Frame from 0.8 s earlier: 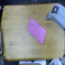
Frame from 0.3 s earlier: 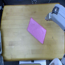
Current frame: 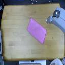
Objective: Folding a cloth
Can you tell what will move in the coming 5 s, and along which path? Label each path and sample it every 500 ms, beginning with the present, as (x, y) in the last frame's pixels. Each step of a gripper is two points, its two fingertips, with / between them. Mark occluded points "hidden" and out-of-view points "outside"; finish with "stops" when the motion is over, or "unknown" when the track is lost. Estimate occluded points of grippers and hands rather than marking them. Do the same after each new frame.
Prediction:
pink cloth: (37, 30) (37, 30) (37, 30) (37, 30) (37, 30) (37, 30) (37, 30) (37, 30) (36, 30) (36, 29) (35, 27)
robot gripper: (48, 23)/(54, 24) (48, 29)/(54, 30) (46, 33)/(52, 34) (43, 35)/(49, 36) (41, 37)/(47, 38) (41, 37)/(47, 38) (42, 37)/(48, 38) (44, 38)/(46, 38) (44, 36)/(45, 37) (43, 34)/(44, 34) (41, 30)/(42, 30)

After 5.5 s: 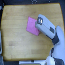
pink cloth: (34, 26) (31, 25) (29, 25) (29, 25) stops
robot gripper: (39, 26)/(40, 26) (32, 24)/(33, 24) (27, 22)/(28, 22) (25, 24)/(26, 24) (25, 25)/(26, 25) (23, 24)/(28, 25) (22, 24)/(28, 24) (23, 20)/(30, 21) (27, 15)/(34, 15) (34, 12)/(41, 13) (44, 11)/(51, 12)

